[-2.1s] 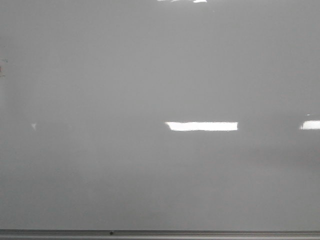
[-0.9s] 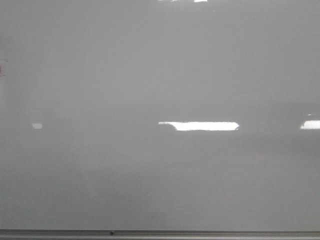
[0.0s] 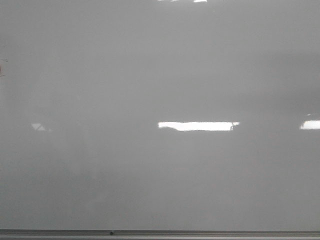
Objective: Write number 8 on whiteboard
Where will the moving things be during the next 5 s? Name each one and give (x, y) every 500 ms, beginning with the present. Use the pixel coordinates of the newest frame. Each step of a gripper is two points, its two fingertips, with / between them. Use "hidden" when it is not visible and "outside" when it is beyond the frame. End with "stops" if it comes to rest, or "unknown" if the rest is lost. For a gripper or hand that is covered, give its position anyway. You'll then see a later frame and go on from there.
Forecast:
whiteboard marker with taped red magnet: hidden hidden hidden hidden hidden hidden hidden hidden hidden (10, 22) (109, 70)
robot's left gripper: outside outside outside outside outside outside outside/(1, 96) outside/(19, 101) outside (11, 80)/(15, 83) (115, 126)/(114, 134)
robot's right gripper: outside outside outside outside outside outside outside outside outside outside (305, 76)/(305, 58)

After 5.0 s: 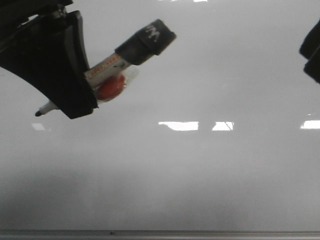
whiteboard marker with taped red magnet: (109, 70) (138, 84) (138, 85) (245, 52) (253, 42) (260, 32) (254, 69) (238, 95) (240, 51) (232, 30) (225, 42)
robot's left gripper: (113, 125)/(111, 133) (150, 142)/(148, 153) (150, 142)/(148, 157) (51, 35)/(52, 53) outside outside outside outside outside outside/(9, 23) (167, 68)/(176, 93)
robot's right gripper: (309, 74)/(309, 57) (151, 91)/(165, 70) (152, 85)/(159, 76) (284, 33)/(288, 28) outside (270, 26)/(282, 25) (269, 72)/(280, 71) (248, 100)/(258, 98) (249, 44)/(260, 43) (254, 19)/(262, 16) (257, 32)/(255, 28)

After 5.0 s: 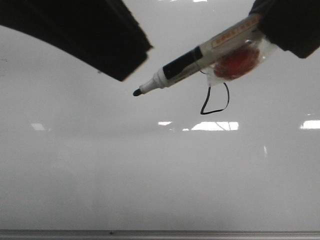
whiteboard marker with taped red magnet: (225, 43) (222, 42) (181, 38) (26, 7) hidden (1, 67) stops
robot's left gripper: (170, 69)/(179, 94) (225, 93)/(237, 111) (187, 92)/(192, 101) (6, 44)/(13, 47) outside (3, 113)/(14, 115) outside outside outside stops
robot's right gripper: (257, 32)/(255, 27) (256, 31)/(254, 27) (319, 36)/(315, 23) outside outside outside outside outside stops

